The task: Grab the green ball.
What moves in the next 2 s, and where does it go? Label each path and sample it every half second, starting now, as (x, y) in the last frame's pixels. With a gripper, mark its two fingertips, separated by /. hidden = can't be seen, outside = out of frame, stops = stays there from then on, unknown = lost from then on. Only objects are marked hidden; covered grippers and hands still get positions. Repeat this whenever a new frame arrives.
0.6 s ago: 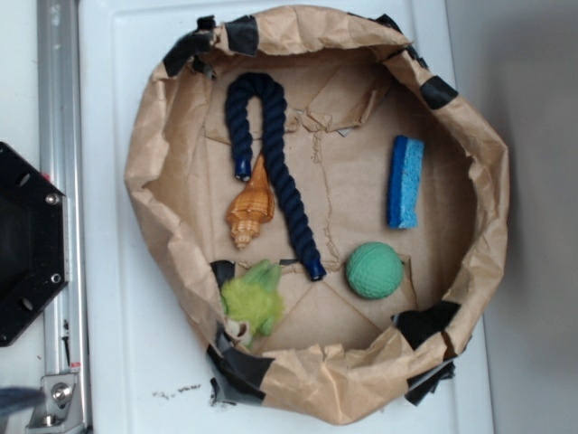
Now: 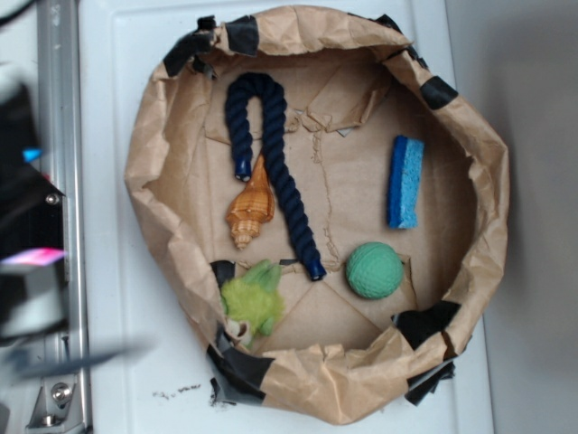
green ball: (374, 270) (374, 270) (371, 276) (364, 291) (359, 297)
black robot gripper: outside (291, 188)/(363, 184) (337, 251)/(407, 246) (336, 285)/(398, 289) (331, 295)/(388, 298)

